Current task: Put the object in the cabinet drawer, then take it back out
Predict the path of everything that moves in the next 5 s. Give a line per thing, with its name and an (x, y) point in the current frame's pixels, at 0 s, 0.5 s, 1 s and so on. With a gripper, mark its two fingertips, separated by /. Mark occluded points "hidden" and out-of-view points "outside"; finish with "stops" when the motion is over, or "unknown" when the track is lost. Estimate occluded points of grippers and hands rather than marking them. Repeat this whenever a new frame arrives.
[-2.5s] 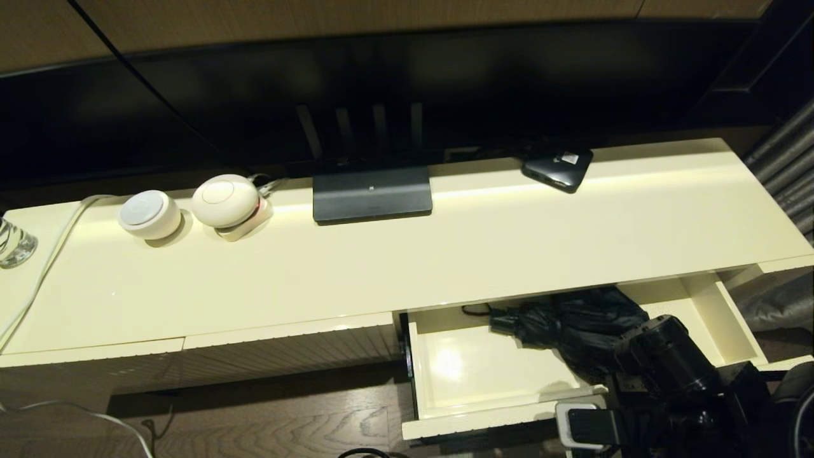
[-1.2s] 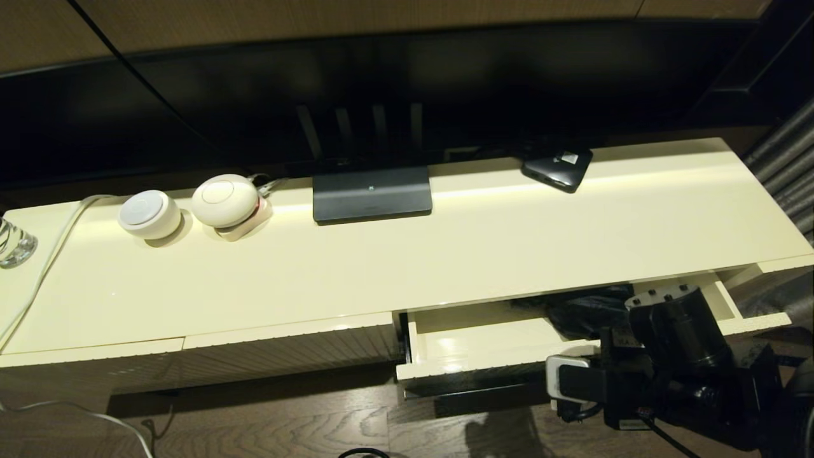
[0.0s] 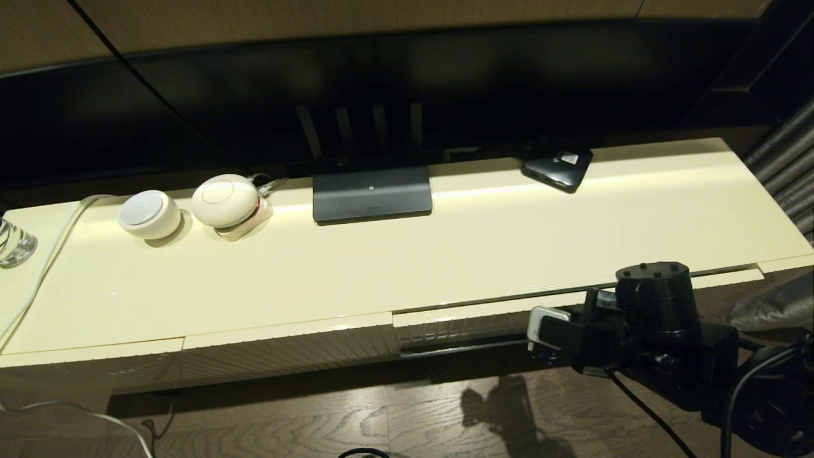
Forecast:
robot's right gripper: (562, 315)/(563, 314) (561, 313)/(562, 312) (612, 371)/(612, 370) outside outside outside (645, 426)/(645, 424) (598, 431)/(598, 429) (575, 420)/(572, 406) (583, 441)/(566, 389) (569, 428)/(551, 367)

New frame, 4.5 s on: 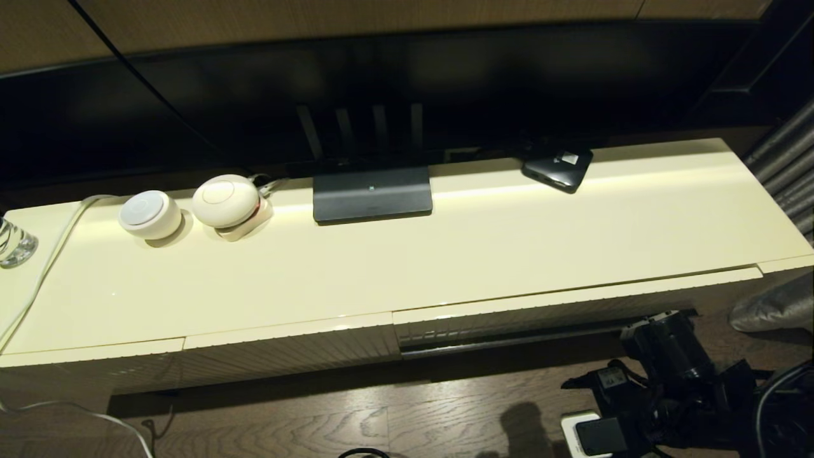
robot's right gripper: (583, 442)/(566, 388) (568, 426)/(549, 365) (562, 415)/(545, 354) (560, 408)/(544, 347) (557, 395)/(543, 336) (556, 392)/(543, 334) (559, 400)/(545, 341) (566, 411)/(550, 350) (577, 426)/(559, 362) (597, 450)/(575, 380) outside/(610, 407)

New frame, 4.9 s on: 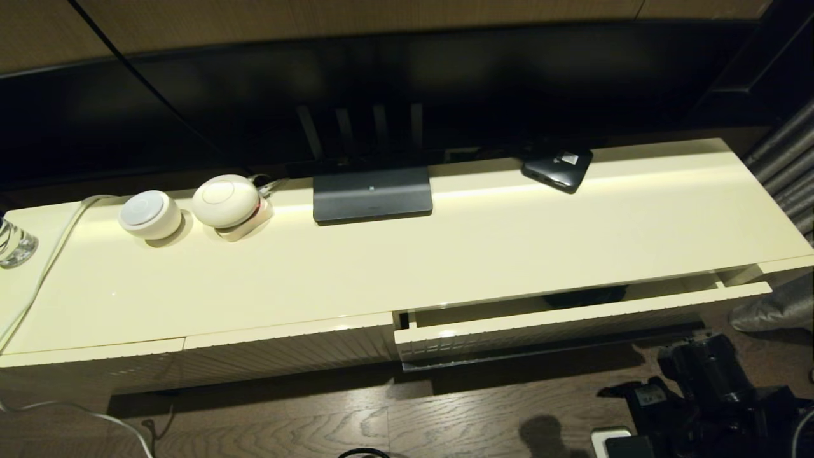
robot's right gripper: outside/(602, 400) outside (679, 439)/(679, 437) (620, 384)/(621, 383) (603, 338)/(604, 338) (598, 322)/(600, 322) (596, 322)/(598, 322) (595, 311)/(596, 311) (586, 303)/(588, 304) (581, 298)/(582, 298) (580, 306)/(582, 306)

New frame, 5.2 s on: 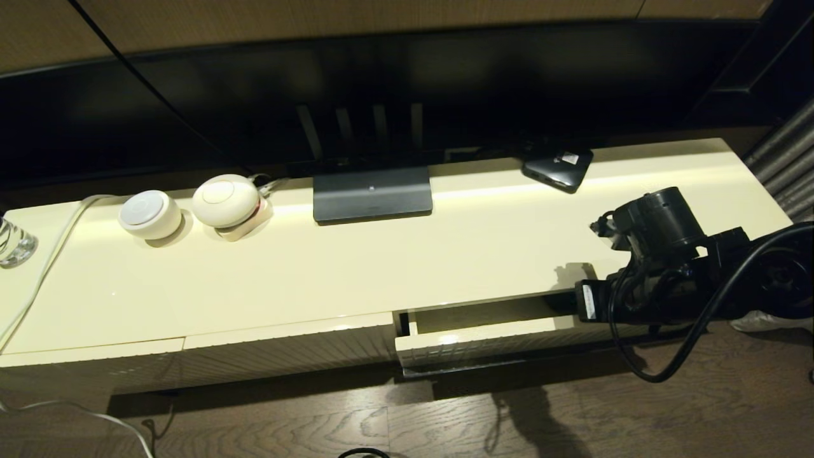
cream cabinet drawer: (566, 302) (570, 313) (574, 326) (578, 335) (580, 344) (584, 353) (587, 363) (590, 370) stops
black folding umbrella: (566, 277) (571, 291) (576, 305) (580, 317) (583, 326) (586, 337) (589, 347) (593, 355) stops
robot's right gripper: (581, 309)/(582, 309) (586, 330)/(587, 330) (599, 353)/(600, 353) (609, 368)/(610, 368) (614, 388)/(615, 388) (620, 406)/(622, 406) (631, 432)/(633, 431) (635, 444)/(637, 444) (616, 406)/(617, 406) (611, 374)/(612, 374) (636, 382)/(637, 382)

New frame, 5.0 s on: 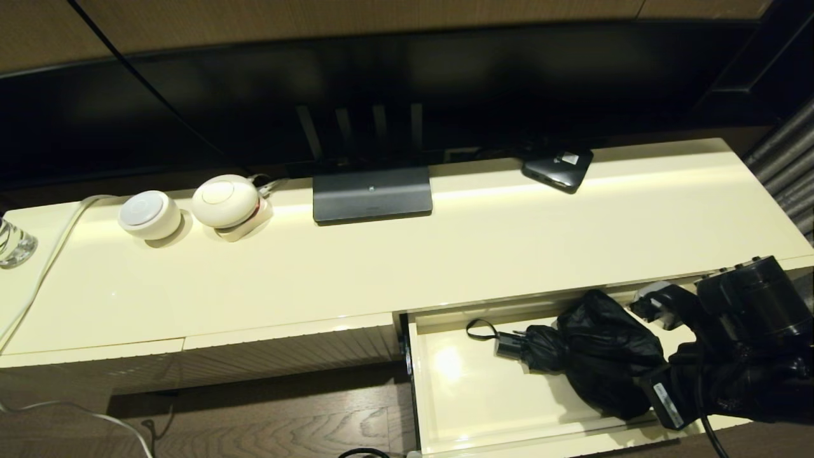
robot's right gripper: (636, 382)/(637, 382) (661, 374)/(661, 373) (681, 397)/(680, 396) (677, 403)/(665, 377) (681, 417)/(651, 357) (671, 407)/(636, 339) (664, 400)/(628, 331) (658, 399)/(622, 331) (651, 406)/(614, 340) (651, 416)/(613, 349) (642, 403)/(620, 364)

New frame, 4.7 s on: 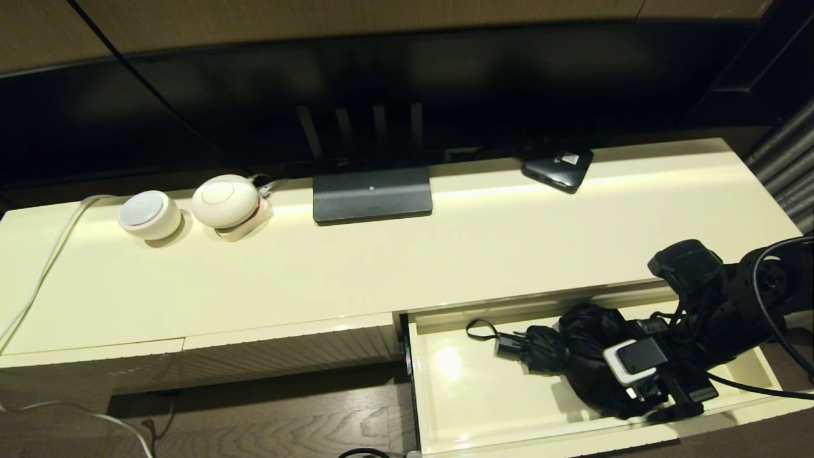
black folding umbrella: (593, 359) (598, 360) (603, 361) (614, 360) (634, 357) (657, 343) (683, 311) (681, 257) (651, 218) (635, 211) (631, 210)
robot's right gripper: (651, 417)/(612, 350) (639, 398)/(623, 369) (636, 380)/(635, 378) (651, 358)/(650, 356) (668, 346)/(668, 344) (692, 326)/(692, 324) (722, 288)/(722, 286) (726, 223)/(727, 221) (691, 181)/(691, 179) (662, 176)/(663, 174) (664, 175)/(664, 173)

